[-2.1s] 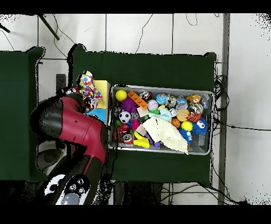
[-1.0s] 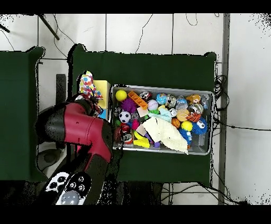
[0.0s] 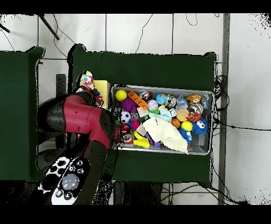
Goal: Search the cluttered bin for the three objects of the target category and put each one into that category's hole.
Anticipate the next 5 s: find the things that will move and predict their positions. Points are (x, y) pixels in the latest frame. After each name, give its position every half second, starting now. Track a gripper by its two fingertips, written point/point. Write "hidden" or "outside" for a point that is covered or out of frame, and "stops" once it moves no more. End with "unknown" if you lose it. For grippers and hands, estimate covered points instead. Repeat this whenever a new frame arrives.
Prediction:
gripper: (99, 92)/(99, 92) (100, 92)/(100, 92) (100, 92)/(100, 92) (98, 93)/(98, 93) (95, 92)/(95, 92) (94, 91)/(94, 91) (94, 91)/(94, 91) (90, 94)/(90, 94) (83, 90)/(83, 90) (84, 86)/(84, 86) (89, 79)/(89, 79)

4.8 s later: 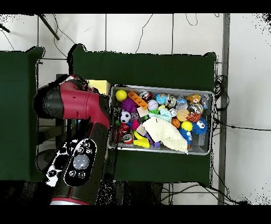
gripper: (88, 81)/(88, 81) (92, 77)/(92, 77) (93, 78)/(93, 78) (90, 80)/(90, 80) (94, 78)/(94, 78) (106, 77)/(106, 77) (99, 79)/(99, 79) (90, 82)/(90, 82) (95, 84)/(95, 84) stops

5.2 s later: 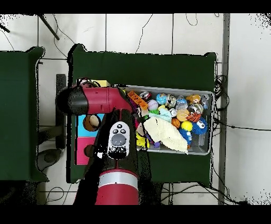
gripper: (97, 84)/(97, 84) (94, 87)/(94, 87) (92, 89)/(92, 89) (93, 89)/(93, 89) (93, 89)/(93, 89) (94, 91)/(94, 91) (96, 97)/(96, 97) (95, 97)/(95, 97) (94, 95)/(94, 95) (94, 92)/(94, 92) (94, 92)/(94, 92)

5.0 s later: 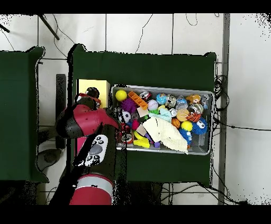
gripper: (94, 92)/(94, 92) (95, 92)/(95, 92) (95, 96)/(95, 96) (94, 99)/(94, 99) (95, 102)/(95, 102) (114, 94)/(114, 94) (122, 91)/(122, 91) (119, 90)/(119, 90) (119, 85)/(119, 85) (120, 85)/(120, 85) (121, 83)/(121, 83)

